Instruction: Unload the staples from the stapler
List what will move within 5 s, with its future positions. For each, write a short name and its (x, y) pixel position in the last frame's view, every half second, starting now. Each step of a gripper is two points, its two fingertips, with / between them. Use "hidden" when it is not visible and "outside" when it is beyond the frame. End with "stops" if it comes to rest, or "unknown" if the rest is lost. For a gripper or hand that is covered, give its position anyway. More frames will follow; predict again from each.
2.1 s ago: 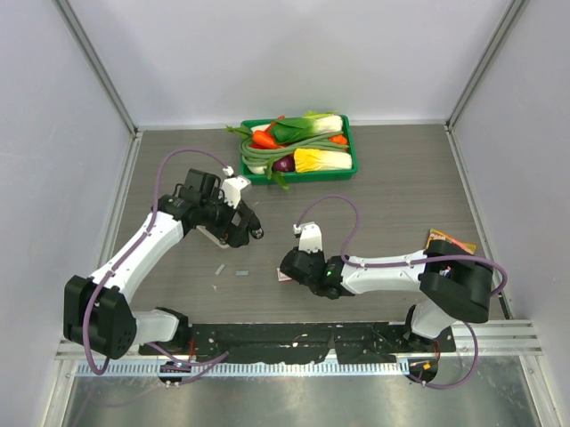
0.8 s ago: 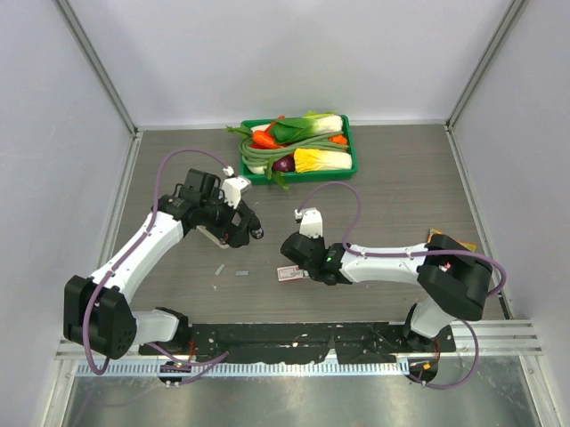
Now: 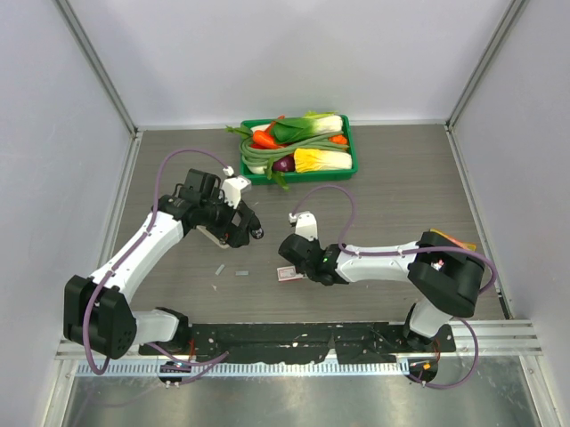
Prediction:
robot's left gripper: (226, 225)/(249, 241) (226, 225)/(249, 241) (226, 225)/(249, 241) (226, 225)/(248, 241) (212, 225)/(235, 237) (197, 218)/(220, 224) (196, 218)/(218, 222) stops
robot's right gripper: (301, 258)/(302, 258) (303, 260)/(303, 260) (306, 262)/(306, 262) (308, 260)/(310, 260) (269, 258)/(278, 251) (235, 276)/(240, 264) (240, 280)/(243, 267) (241, 280)/(245, 268) (241, 276)/(242, 272) (259, 270)/(261, 267) (302, 268)/(305, 267)

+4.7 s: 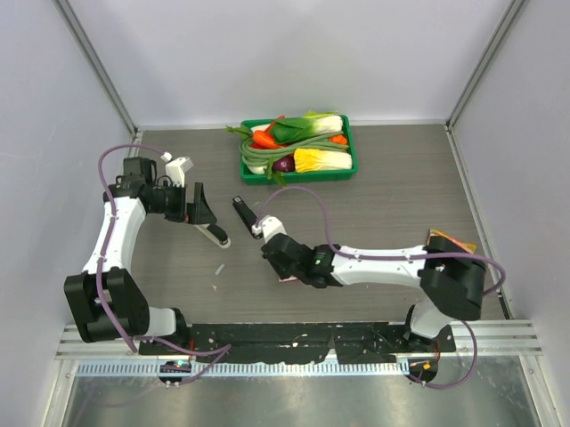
robot's right gripper: (275, 263)/(278, 261) (308, 268)/(312, 267) (309, 267)/(313, 265) (310, 269)/(314, 268) (310, 269)/(314, 268) (309, 269)/(313, 268) (309, 269)/(315, 267) (316, 261)/(317, 261) (317, 262)/(318, 262) (315, 257)/(315, 257) (312, 258)/(312, 258)

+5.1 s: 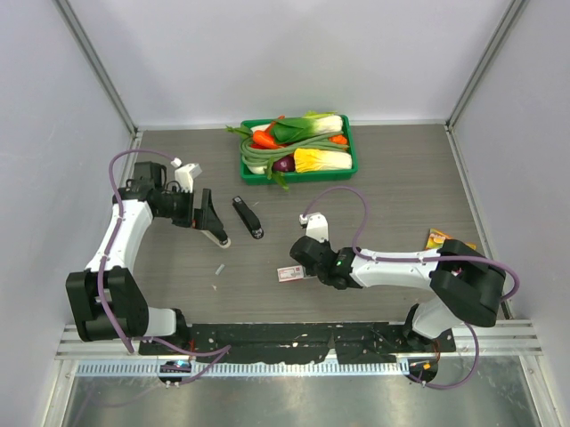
grey staple strip: (220, 269) (220, 269) (220, 269) (220, 269) hidden (220, 269) (220, 269) (215, 275) (209, 283) (209, 283) hidden
robot's left gripper: (202, 222)/(223, 226) (202, 223)/(223, 226) (201, 223)/(223, 226) (196, 235)/(215, 251) (216, 254)/(231, 274) (220, 257)/(231, 271) (222, 260)/(227, 268) (226, 265)/(226, 266) (219, 243)/(231, 259) (202, 250)/(217, 268) (203, 271)/(215, 289)
robot's right gripper: (311, 259)/(311, 259) (310, 260)/(310, 260) (310, 261)/(310, 261) (310, 251)/(317, 250) (314, 247)/(320, 246) (318, 244)/(323, 243) stops

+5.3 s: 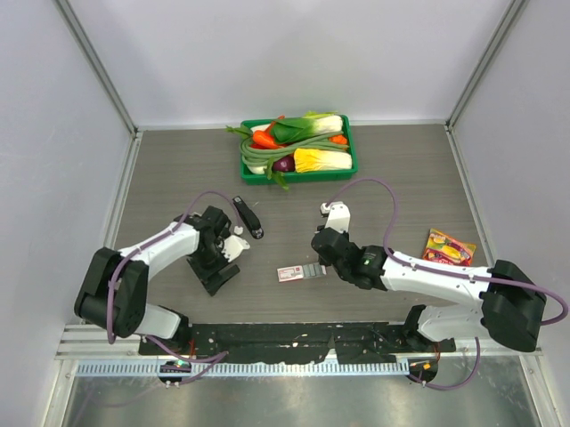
grey staple strip: hidden hidden (209, 283) (209, 283) (209, 283) (209, 283) (209, 283) (209, 283) (217, 280) (237, 267) (265, 228)
robot's left gripper: (202, 276)/(214, 294) (202, 276)/(213, 291) (204, 276)/(214, 289) (204, 276)/(214, 289) (209, 264)/(220, 277) (210, 257)/(223, 269) (205, 267)/(217, 279) (210, 275)/(215, 280) (217, 278)/(219, 280) (244, 268)/(246, 271) (272, 216)/(274, 219)
robot's right gripper: (320, 246)/(325, 245) (320, 246)/(325, 246) (320, 246)/(325, 246) (321, 246)/(325, 246) (321, 247)/(324, 246) (322, 246)/(325, 245) (323, 246)/(327, 246) (323, 245)/(327, 244) (323, 242)/(327, 241) (325, 242)/(329, 241) (313, 233)/(323, 230)

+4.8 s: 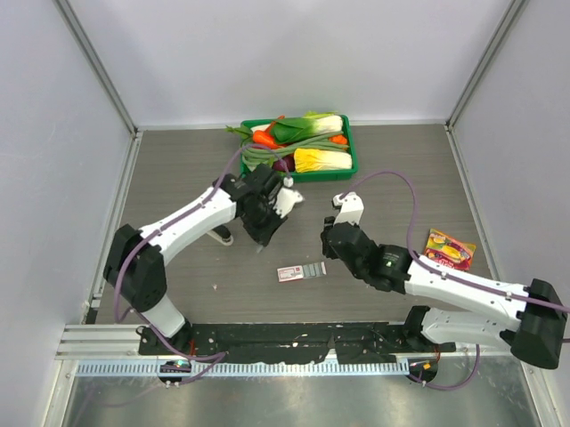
grey staple strip: (260, 248) (271, 213) hidden hidden hidden hidden hidden hidden (308, 253) (297, 238) (273, 214)
robot's left gripper: (264, 241)/(266, 243) (272, 200)/(274, 202) (278, 196)/(279, 198) (275, 199)/(277, 201) (261, 209)/(265, 212) (253, 213)/(263, 220) (252, 215)/(264, 223) (251, 215)/(263, 224) (250, 215)/(263, 225) (245, 214)/(258, 231) (238, 192)/(247, 220)
robot's right gripper: (322, 235)/(329, 234) (292, 227)/(302, 223) (280, 224)/(287, 217) (279, 220)/(287, 214) (300, 240)/(313, 236) (298, 236)/(313, 231) (298, 236)/(311, 231) (303, 236)/(313, 233) (302, 236)/(305, 235) (291, 230)/(294, 229) (276, 220)/(278, 220)

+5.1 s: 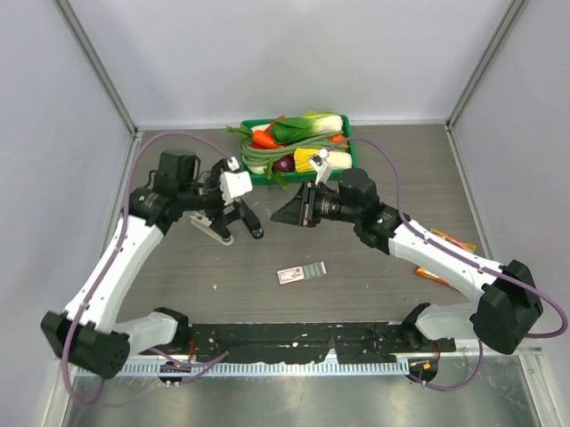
grey staple strip: (268, 213) (263, 207) (260, 203) (260, 204) (260, 205) stops
robot's left gripper: (237, 185)/(245, 216) (249, 188)/(253, 216) (250, 186)/(257, 203) (255, 194)/(259, 205) (257, 196)/(259, 205) (258, 196)/(260, 205) (259, 196)/(261, 204) (260, 199)/(261, 203) (260, 202)/(261, 205) (259, 205)/(260, 208) (258, 207)/(258, 210)
robot's right gripper: (273, 218)/(275, 218) (265, 209)/(266, 209) (265, 208)/(266, 209) (265, 210)/(266, 211) (264, 209)/(265, 210) (264, 208)/(265, 210) (262, 211)/(263, 212) (261, 210)/(262, 211) (262, 211)/(262, 212) (264, 213)/(264, 214) (269, 209)/(269, 210)

